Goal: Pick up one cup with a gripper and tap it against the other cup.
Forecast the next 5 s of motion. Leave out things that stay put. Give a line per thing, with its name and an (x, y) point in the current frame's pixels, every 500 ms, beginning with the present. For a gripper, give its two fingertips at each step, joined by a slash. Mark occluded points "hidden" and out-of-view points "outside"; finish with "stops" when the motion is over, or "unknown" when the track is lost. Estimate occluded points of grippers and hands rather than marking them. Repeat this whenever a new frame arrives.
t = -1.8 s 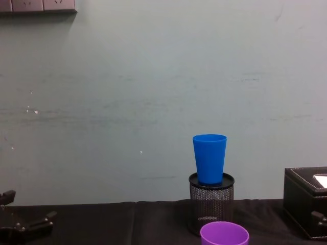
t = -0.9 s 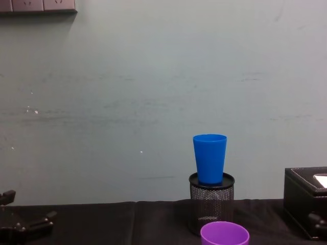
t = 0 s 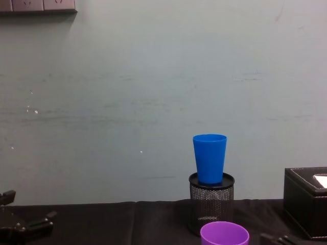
purple plastic cup: (225, 244) (226, 237) (228, 230) (232, 214) (238, 191) stops
right gripper: (217, 244)/(262, 239) (211, 233)/(253, 225) (206, 222)/(244, 212) (204, 202)/(240, 191) (209, 178)/(247, 168) stops

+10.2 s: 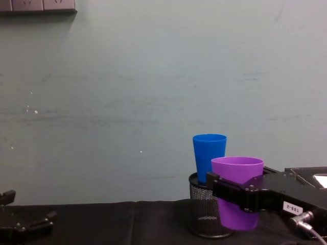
purple plastic cup: (238, 193) (238, 193) (232, 189) (217, 177) (220, 173) (221, 169) stops
right gripper: (208, 180)/(246, 170) (208, 180)/(246, 170) (205, 177)/(240, 168) (192, 165)/(223, 160) (196, 162)/(225, 157) (198, 159)/(226, 154) stops

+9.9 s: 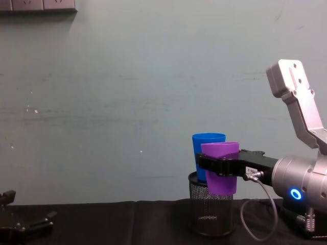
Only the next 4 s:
purple plastic cup: (221, 168) (221, 168) (221, 168) (221, 168) (222, 168) (234, 195) (239, 221) (234, 235) (230, 243)
right gripper: (198, 159)/(226, 154) (198, 159)/(226, 154) (198, 159)/(226, 154) (198, 159)/(226, 154) (198, 158)/(227, 153) (207, 183)/(241, 175) (217, 198)/(255, 188) (224, 195)/(265, 186) (228, 194)/(271, 184)

